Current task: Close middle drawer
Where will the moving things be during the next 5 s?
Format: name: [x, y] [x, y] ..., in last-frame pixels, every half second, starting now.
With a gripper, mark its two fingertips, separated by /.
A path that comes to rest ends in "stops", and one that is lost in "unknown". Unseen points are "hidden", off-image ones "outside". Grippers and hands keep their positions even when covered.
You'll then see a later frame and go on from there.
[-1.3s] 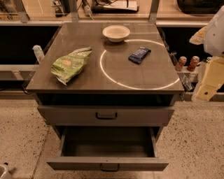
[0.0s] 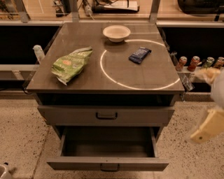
grey drawer with black handle: [108, 150] [108, 150] [108, 150] [108, 150] [108, 150] [108, 150] [108, 150] [108, 150] [108, 150] [108, 147] [108, 145]
robot gripper with yellow fingers: [195, 74]/[186, 139] [188, 98]/[180, 142] [182, 122]/[173, 145] [178, 130]/[176, 137] [178, 133]/[177, 136] [176, 137]/[175, 140] [174, 141]/[173, 144] [168, 153]/[167, 156] [161, 165]/[161, 167] [158, 159]/[157, 162] [154, 154]/[154, 157]

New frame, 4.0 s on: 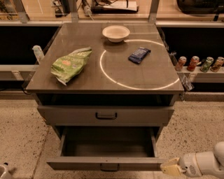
grey drawer with black handle: [108, 150] [108, 147] [108, 145] [108, 142] [108, 139] [108, 137] stops
robot gripper with yellow fingers: [161, 165]/[161, 167] [158, 159]/[157, 162] [154, 154]/[154, 157] [151, 149]/[151, 151] [149, 143]/[148, 145] [149, 141]/[148, 143] [148, 139]/[148, 141] [149, 139]/[148, 142] [152, 144]/[151, 146] [159, 155]/[158, 157] [163, 158]/[159, 162]

